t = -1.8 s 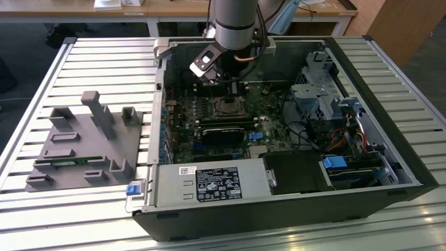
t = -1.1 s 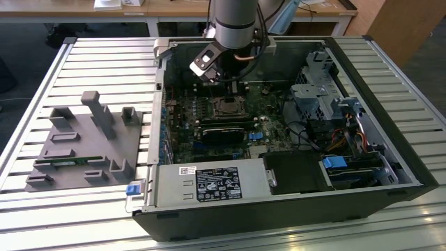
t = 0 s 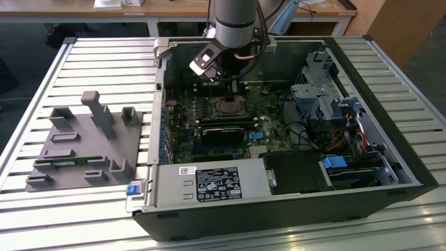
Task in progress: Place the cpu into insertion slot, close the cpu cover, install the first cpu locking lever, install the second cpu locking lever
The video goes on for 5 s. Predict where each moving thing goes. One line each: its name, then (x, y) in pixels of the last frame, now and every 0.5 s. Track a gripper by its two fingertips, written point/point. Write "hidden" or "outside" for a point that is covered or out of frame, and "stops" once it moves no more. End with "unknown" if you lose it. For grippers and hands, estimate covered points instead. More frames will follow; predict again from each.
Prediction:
gripper: (229, 105)/(229, 105) (229, 103)/(229, 103) (229, 99)/(229, 99) (230, 93)/(230, 93) (230, 89)/(230, 89) stops

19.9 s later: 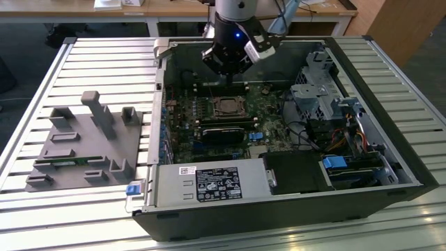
thin metal CPU locking lever: (211, 91) (211, 91) (211, 91) (211, 91) (211, 91) (211, 91) (211, 91) (212, 91) (215, 92) (218, 92) (222, 92)
gripper: (227, 89)/(227, 89) (220, 89)/(220, 89) (217, 88)/(217, 88) (211, 89)/(211, 89) (206, 90)/(206, 90) (204, 90)/(204, 90) (203, 89)/(203, 89) (202, 87)/(202, 87) (206, 87)/(205, 87) (212, 86)/(212, 86) (219, 86)/(219, 86)

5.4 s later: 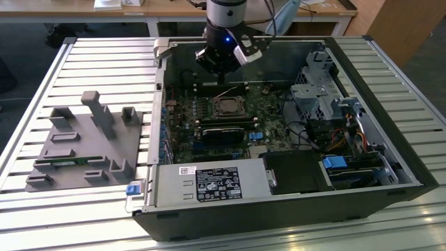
gripper: (220, 86)/(220, 86) (220, 86)/(220, 86) (223, 88)/(223, 88) (224, 90)/(224, 90) (224, 91)/(224, 91) (225, 91)/(225, 91) (226, 91)/(226, 91) (227, 91)/(227, 91) (228, 91)/(228, 91) stops

